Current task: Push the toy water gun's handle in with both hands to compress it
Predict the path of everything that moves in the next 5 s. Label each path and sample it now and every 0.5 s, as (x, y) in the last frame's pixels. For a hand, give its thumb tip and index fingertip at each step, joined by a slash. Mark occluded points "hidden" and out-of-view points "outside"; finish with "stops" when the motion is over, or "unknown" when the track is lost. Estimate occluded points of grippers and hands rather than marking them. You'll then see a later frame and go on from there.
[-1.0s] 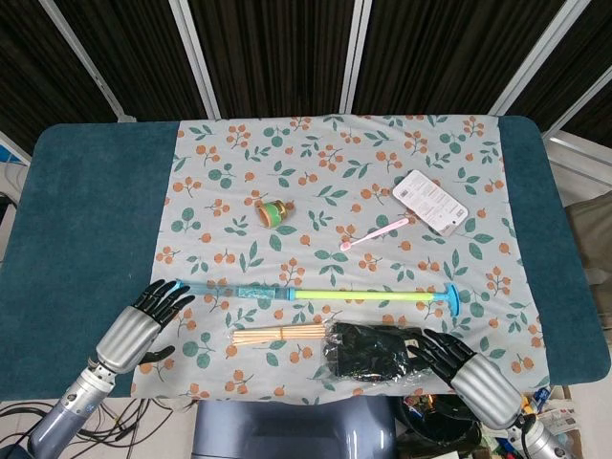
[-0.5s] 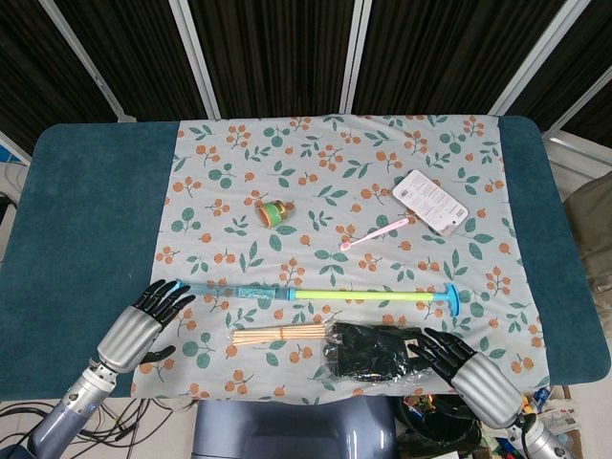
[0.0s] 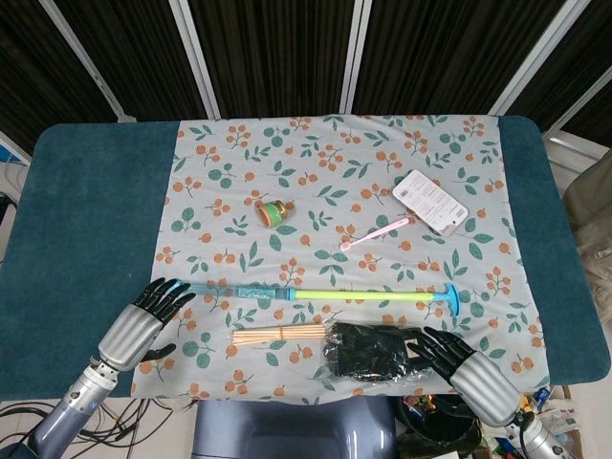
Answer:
blue and green toy water gun: (318, 294) (318, 294) (318, 294) (318, 294) (318, 294) (318, 298) (321, 298) (324, 297) (319, 292) (310, 284) (307, 285)
left robot hand: (175, 346)/(195, 295) (177, 332)/(197, 281) (181, 313)/(199, 271) (185, 303)/(198, 271) (183, 298)/(191, 273) (185, 294)/(191, 277) (186, 293)/(192, 276) (188, 292)/(194, 275) (184, 289)/(189, 273) (173, 284)/(178, 268) (170, 286)/(175, 270)
right robot hand: (432, 398)/(407, 345) (432, 397)/(408, 342) (433, 395)/(410, 340) (433, 393)/(412, 338) (433, 393)/(412, 338) (433, 391)/(413, 338) (427, 381)/(409, 330) (404, 334)/(379, 286) (396, 314)/(387, 276) (406, 307)/(402, 280) (417, 298)/(413, 274)

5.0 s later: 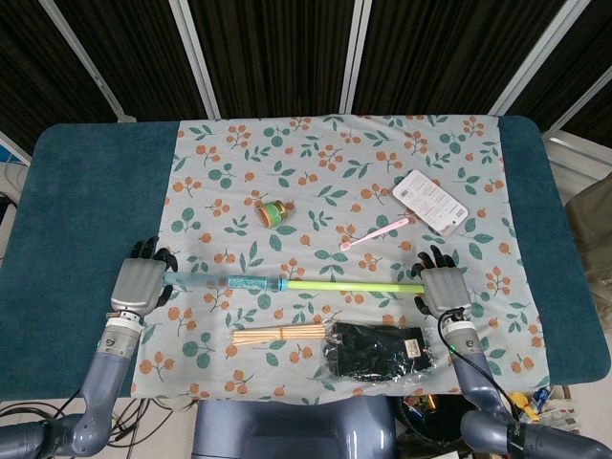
left robot hand: (170, 286)/(175, 270) (169, 285)/(174, 269) (169, 284)/(174, 268) (169, 284)/(174, 268) (168, 283)/(173, 267) (174, 285)/(178, 269) (185, 286)/(189, 270) (200, 288)/(204, 271) (214, 290)/(219, 273) (223, 291)/(228, 276) (226, 301)/(235, 265)
right robot hand: (417, 298)/(413, 274) (418, 296)/(415, 276) (417, 295)/(415, 279) (417, 293)/(416, 280) (414, 292)/(412, 280) (405, 290)/(403, 278) (392, 290)/(391, 278) (375, 292)/(373, 280) (364, 295)/(362, 282) (360, 296)/(357, 284) (364, 303)/(354, 271)

